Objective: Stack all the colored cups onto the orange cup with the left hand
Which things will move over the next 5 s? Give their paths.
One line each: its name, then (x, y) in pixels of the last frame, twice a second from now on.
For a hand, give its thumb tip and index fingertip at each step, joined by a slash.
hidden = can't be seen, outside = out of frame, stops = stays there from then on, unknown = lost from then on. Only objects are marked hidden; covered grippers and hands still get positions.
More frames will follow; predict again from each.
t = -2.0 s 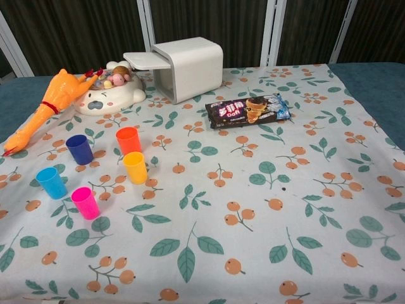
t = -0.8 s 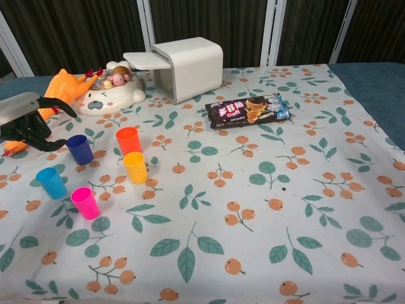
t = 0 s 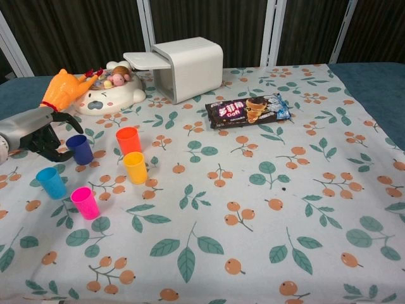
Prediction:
dark blue cup: (80, 149) (82, 150) (82, 137) (117, 106) (122, 122) (128, 140) stops
yellow cup: (135, 168) (135, 168) (135, 168) (135, 168) (135, 168) (135, 168) (135, 168) (135, 168) (135, 168) (135, 166) (132, 150)
left robot hand: (72, 153)/(82, 132) (80, 155)/(87, 137) (80, 142)/(85, 123) (116, 111)/(119, 91) (121, 126)/(125, 108) (121, 134)/(125, 90) (129, 144)/(138, 96) (132, 168)/(145, 126) (137, 175)/(147, 146) (134, 172)/(141, 153) (132, 155)/(138, 137)

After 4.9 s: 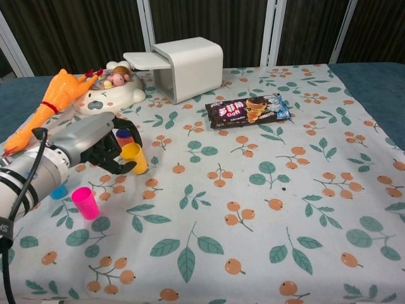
yellow cup: (134, 158) (124, 116) (122, 123) (123, 127) (128, 134) stops
light blue cup: (52, 183) (52, 183) (52, 183) (52, 183) (52, 183) (52, 183) (52, 183) (53, 181) (59, 155) (113, 101) (121, 109)
left robot hand: (134, 164)/(140, 146) (125, 120)/(129, 103) (123, 127)/(128, 110) (124, 132)/(129, 116) (120, 130)/(125, 90) (72, 163)/(89, 115) (47, 187)/(64, 158) (48, 183)/(58, 166) (54, 158)/(63, 140) (111, 103)/(116, 87) (121, 111)/(124, 96)

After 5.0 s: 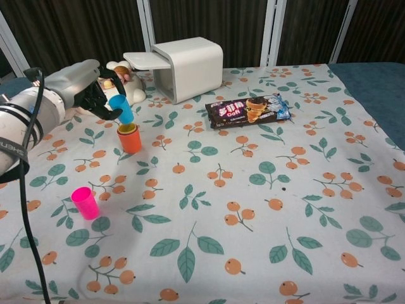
light blue cup: (121, 109) (123, 119) (127, 130) (129, 134) stops
pink cup: (85, 203) (85, 203) (85, 203) (85, 203) (85, 203) (85, 203) (85, 203) (85, 203) (91, 174) (126, 99) (131, 109)
left robot hand: (121, 111)/(124, 96) (123, 121)/(126, 106) (123, 124)/(130, 88) (81, 165)/(104, 104) (65, 218)/(90, 158) (77, 213)/(96, 179) (79, 212)/(94, 187) (83, 211)/(94, 193) (89, 181)/(99, 163) (126, 103)/(130, 89) (132, 113)/(135, 98)

